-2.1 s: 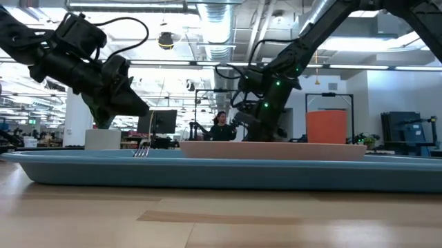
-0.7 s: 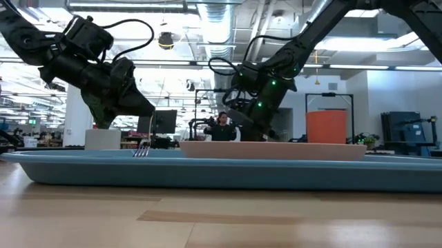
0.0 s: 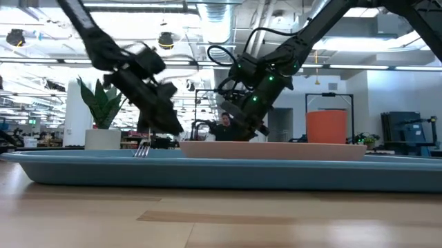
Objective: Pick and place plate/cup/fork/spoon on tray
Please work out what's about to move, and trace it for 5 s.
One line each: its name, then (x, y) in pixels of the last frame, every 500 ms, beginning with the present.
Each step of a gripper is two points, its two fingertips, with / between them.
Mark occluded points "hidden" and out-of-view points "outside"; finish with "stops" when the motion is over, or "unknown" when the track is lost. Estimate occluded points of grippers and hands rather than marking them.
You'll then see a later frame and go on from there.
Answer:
metal spoon with orange handle: hidden hidden hidden hidden hidden hidden (169, 83) (164, 97) (156, 121) (150, 140) (150, 146)
robot's left gripper: (178, 135)/(182, 133) (184, 152)/(191, 147) (190, 157)/(194, 154) (187, 153)/(188, 153) (179, 139)/(179, 139) (187, 112)/(187, 112) (173, 86)/(173, 86) (152, 66)/(152, 66) (161, 97)/(161, 97) (167, 120)/(167, 120) (165, 136)/(165, 136)
robot's right gripper: (227, 147)/(230, 148) (226, 146)/(229, 147) (226, 146)/(228, 147) (226, 146)/(229, 147) (228, 127)/(231, 128) (249, 103)/(251, 104) (275, 89)/(276, 90) (292, 70)/(293, 72) (303, 65)/(303, 66) (304, 60)/(304, 62) (304, 60)/(304, 62)

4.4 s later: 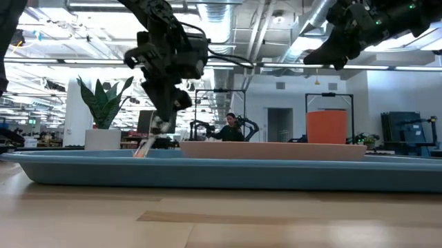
metal spoon with orange handle: (150, 139) (150, 145) (150, 150) (156, 153) (159, 156) (164, 157) (169, 156) (171, 155) (169, 153) (164, 153) (158, 154)
pink plate: (273, 151) (273, 151) (273, 151) (273, 151) (273, 151) (273, 151) (274, 151) (279, 150) (284, 151) (288, 152) (288, 152)
robot's left gripper: (164, 119)/(164, 119) (164, 135)/(164, 135) (166, 142)/(166, 142) (169, 142)/(169, 142) (168, 150)/(168, 150) (169, 151)/(169, 151) (169, 152)/(169, 152) (166, 152)/(166, 152) (159, 145)/(159, 145) (161, 142)/(161, 142) (158, 146)/(158, 146)

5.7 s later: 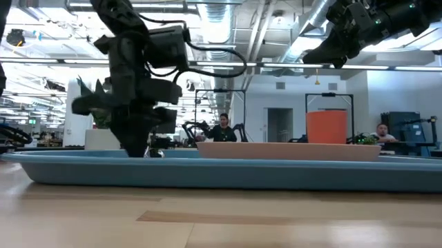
metal spoon with orange handle: (156, 154) (168, 154) (170, 154) (172, 154) hidden hidden (173, 153) (173, 153) (173, 153) (175, 153) (177, 153)
metal fork: (143, 154) (156, 154) (158, 154) (159, 154) (160, 154) (161, 153) (163, 153) stops
pink plate: (288, 152) (292, 152) (292, 152) (292, 152) (293, 152) (294, 152) (294, 152) (294, 152) (294, 152) (298, 152) (300, 152)
orange cup: (326, 133) (334, 134) (334, 134) (334, 134) (335, 134) (335, 134) (336, 134) (336, 134) (336, 134) (339, 134) (341, 134)
blue tray: (233, 171) (253, 169) (253, 169) (253, 169) (255, 169) (255, 169) (256, 169) (256, 169) (256, 169) (259, 169) (261, 169)
robot's left gripper: (137, 165)/(137, 165) (154, 160)/(154, 160) (162, 155)/(162, 155) (175, 152)/(175, 152) (178, 160)/(178, 160) (179, 154)/(179, 154) (149, 154)/(149, 154) (154, 156)/(154, 156) (151, 157)/(151, 157) (147, 164)/(147, 164) (155, 160)/(155, 160)

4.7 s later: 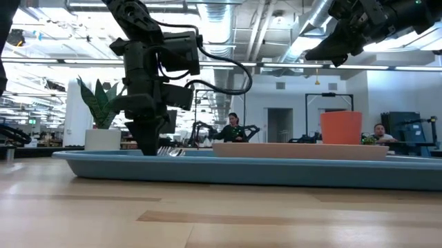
metal spoon with orange handle: (177, 153) (177, 153) (179, 153) (179, 153) (180, 153) (180, 153) (178, 153) (171, 153) (166, 153) (160, 153) (160, 153)
metal fork: (164, 153) (167, 153) (167, 153) (165, 153) (164, 153) (164, 153) (163, 153) (155, 153) (150, 153) (144, 153) (144, 153)
pink plate: (300, 152) (300, 152) (300, 152) (300, 152) (300, 152) (300, 152) (298, 152) (289, 151) (283, 151) (274, 151) (274, 151)
orange cup: (341, 134) (341, 134) (341, 134) (341, 134) (341, 134) (341, 134) (339, 134) (330, 134) (325, 134) (318, 134) (318, 134)
blue tray: (261, 169) (261, 169) (261, 169) (261, 169) (261, 169) (261, 169) (259, 169) (253, 168) (248, 168) (239, 168) (239, 168)
robot's left gripper: (152, 163)/(152, 163) (157, 159)/(157, 159) (156, 163)/(156, 163) (163, 133)/(163, 133) (105, 132)/(105, 132) (101, 153)/(101, 153) (94, 154)/(94, 154) (91, 155)/(91, 155) (84, 151)/(84, 151) (93, 116)/(93, 116) (113, 85)/(113, 85)
robot's right gripper: (307, 56)/(306, 58) (307, 55)/(306, 58) (307, 56)/(306, 58) (316, 56)/(315, 57) (413, 95)/(413, 96) (409, 151)/(409, 150) (402, 169)/(402, 168) (381, 165)/(380, 165) (377, 164)/(377, 164) (369, 163)/(369, 163) (367, 144)/(367, 144)

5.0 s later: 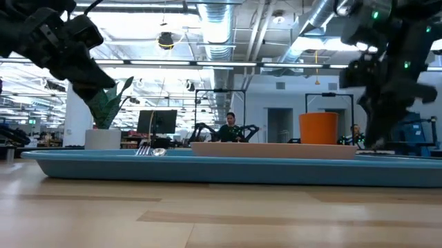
robot's left gripper: (113, 85)/(113, 85) (133, 66)/(133, 66) (139, 60)/(139, 60) (141, 57)/(141, 57) (134, 66)/(134, 66) (120, 57)/(120, 57) (122, 70)/(122, 70) stops
robot's right gripper: (367, 144)/(367, 144) (317, 72)/(317, 72) (302, 59)/(302, 59) (322, 64)/(322, 64) (341, 66)/(341, 66) (342, 67)/(342, 67) (341, 72)/(340, 73) (340, 81)/(339, 81) stops

